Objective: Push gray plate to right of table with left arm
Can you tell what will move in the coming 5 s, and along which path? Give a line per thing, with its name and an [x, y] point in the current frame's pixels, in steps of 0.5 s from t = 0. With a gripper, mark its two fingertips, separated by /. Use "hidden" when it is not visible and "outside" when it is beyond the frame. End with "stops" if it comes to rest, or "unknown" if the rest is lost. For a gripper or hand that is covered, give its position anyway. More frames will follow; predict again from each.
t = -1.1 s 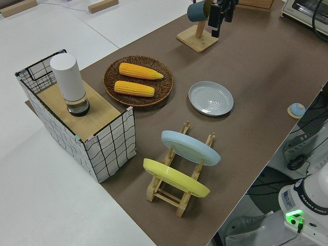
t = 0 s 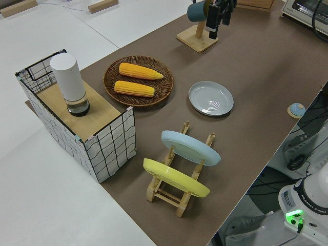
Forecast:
gray plate: [211, 98] [211, 98] [211, 98] [211, 99] [211, 101] [212, 103] [212, 102] [212, 102] [226, 87] [241, 70] [251, 61]
black robot gripper: [213, 38]/[225, 24] [207, 66]/[219, 53] [202, 95]/[212, 82] [198, 118]/[206, 105] [199, 118]/[205, 110] [201, 119]/[204, 114] [202, 118]/[204, 115] [203, 117]/[204, 114] [220, 102]/[221, 98] [238, 85]/[239, 82] [249, 75]/[250, 72]

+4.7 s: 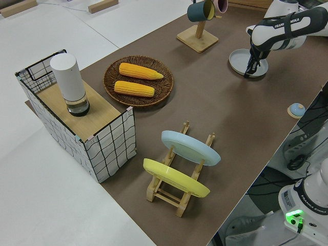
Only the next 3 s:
gray plate: [249, 63] [253, 59] [256, 57] stops
black robot gripper: [246, 77]/[248, 74] [251, 74]/[253, 70] [255, 71]/[256, 67] [256, 70]/[257, 67] [255, 71]/[257, 62] [247, 65]/[252, 53] [232, 52]/[241, 40]

